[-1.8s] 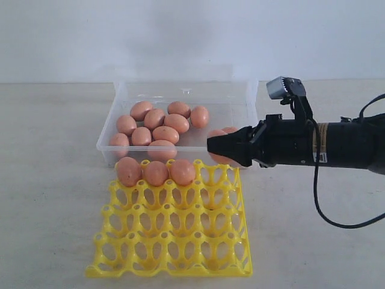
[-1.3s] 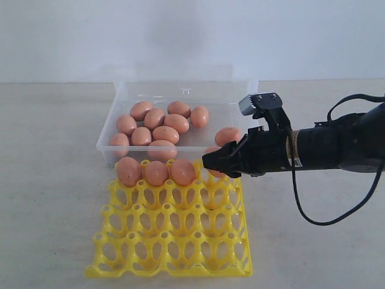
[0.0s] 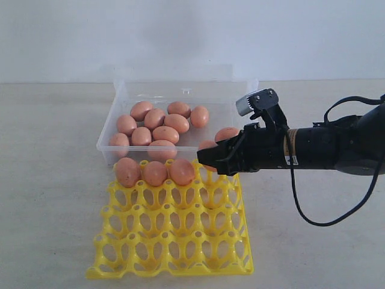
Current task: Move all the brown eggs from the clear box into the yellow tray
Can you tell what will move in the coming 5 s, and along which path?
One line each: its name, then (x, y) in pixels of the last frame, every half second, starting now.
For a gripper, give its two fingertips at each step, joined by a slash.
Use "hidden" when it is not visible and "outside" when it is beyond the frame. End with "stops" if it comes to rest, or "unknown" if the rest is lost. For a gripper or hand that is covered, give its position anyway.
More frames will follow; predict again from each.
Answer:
brown egg: (209, 156) (211, 157) (207, 160) hidden hidden (207, 171) stops
robot's right gripper: (199, 156)/(215, 148) (201, 157)/(218, 149) (197, 163)/(212, 152) (194, 169)/(210, 157) (190, 167)/(208, 154) (189, 122)/(208, 108) (213, 32)/(232, 26) (305, 68)/(312, 61) (229, 111)/(232, 105) (218, 134)/(224, 109) (216, 144)/(223, 120)

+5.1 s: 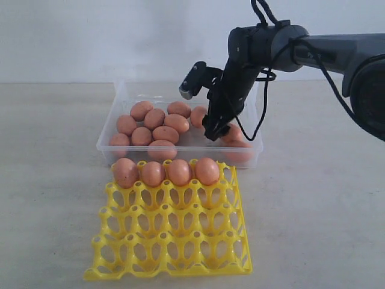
brown egg: (230, 134) (231, 135) (232, 136) (228, 126) (225, 116) (164, 87) (97, 135) (100, 183) (108, 183) hidden (118, 195)
robot's right gripper: (211, 137)/(223, 115) (211, 129)/(224, 117) (210, 139)/(231, 118) (219, 152)/(238, 134) (218, 143)/(232, 131) (170, 93)/(192, 84) (54, 145)/(75, 139) (90, 207)/(110, 189) (100, 200)/(121, 180) (96, 203)/(124, 177) (93, 153)/(120, 131)

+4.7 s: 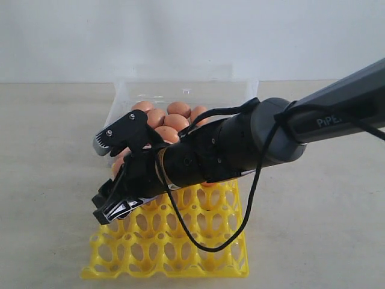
brown egg: (199, 117) (199, 117) (199, 117) (199, 117) (200, 117) (201, 118) (205, 118) (207, 126) (133, 146) (134, 176) (143, 181)
robot's right gripper: (95, 203)/(124, 177) (149, 90)/(151, 88) (221, 108)/(222, 107) (194, 106)/(219, 100) (187, 100)/(213, 102) (192, 119)/(212, 121) (193, 124)/(214, 125) (197, 126)/(221, 118) (111, 161)/(133, 148) (124, 195)/(143, 179) (134, 198)/(153, 181)

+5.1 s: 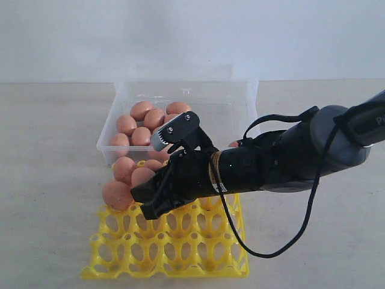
brown egg: (144, 181) (137, 179) (136, 179) hidden (151, 196) stops
brown egg: (242, 151) (242, 151) (242, 151) (242, 151) (242, 151) (242, 151) (242, 151) (242, 151) (242, 151) (243, 154) (249, 159)
brown egg: (176, 123) (176, 123) (176, 123) (176, 123) (176, 123) (176, 123) (176, 123) (176, 123) (176, 124) (178, 125) (185, 129)
clear plastic box: (182, 124) (182, 124) (182, 124) (182, 124) (182, 124) (182, 124) (182, 124) (182, 124) (182, 124) (183, 126) (189, 129)
robot's right gripper: (134, 195)/(153, 179) (127, 194)/(145, 176) (127, 195)/(144, 176) (126, 197)/(147, 175) (107, 153)/(126, 136) (226, 85)/(226, 85) (221, 140)/(236, 125) (226, 147)/(243, 127) (223, 143)/(241, 123) (227, 153)/(246, 134) (232, 154)/(234, 153)

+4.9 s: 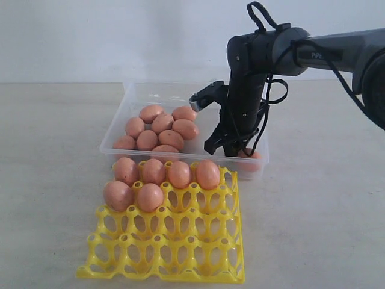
brown egg: (249, 160) (250, 159) (250, 159) (250, 160) (250, 163) (249, 157) (237, 126) (214, 116) hidden hidden hidden
robot's right gripper: (230, 159)/(239, 152) (231, 140)/(232, 140) (227, 152)/(254, 139) (227, 153)/(257, 142) (232, 169)/(254, 162) (233, 168)/(253, 160) (218, 131)/(238, 124) (203, 101)/(225, 94) (152, 128)/(179, 118) (131, 149)/(155, 144) (140, 179)/(162, 169)

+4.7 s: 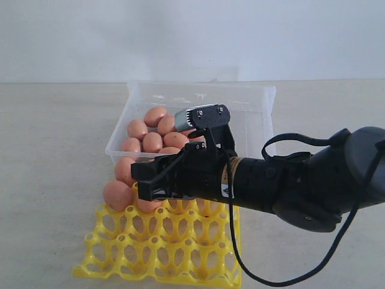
brown egg: (190, 131) (190, 131) (190, 131) (190, 131) (190, 131) hidden (190, 131) (192, 130) (194, 130) (189, 114) (179, 87)
robot's right gripper: (132, 170)/(155, 162) (141, 182)/(162, 168) (147, 189)/(168, 174) (148, 189)/(168, 173) (147, 187)/(173, 168) (140, 165)/(169, 146) (218, 123)/(218, 123) (179, 116)/(199, 103) (182, 137)/(199, 123) (184, 138)/(199, 127) (162, 97)/(190, 91)

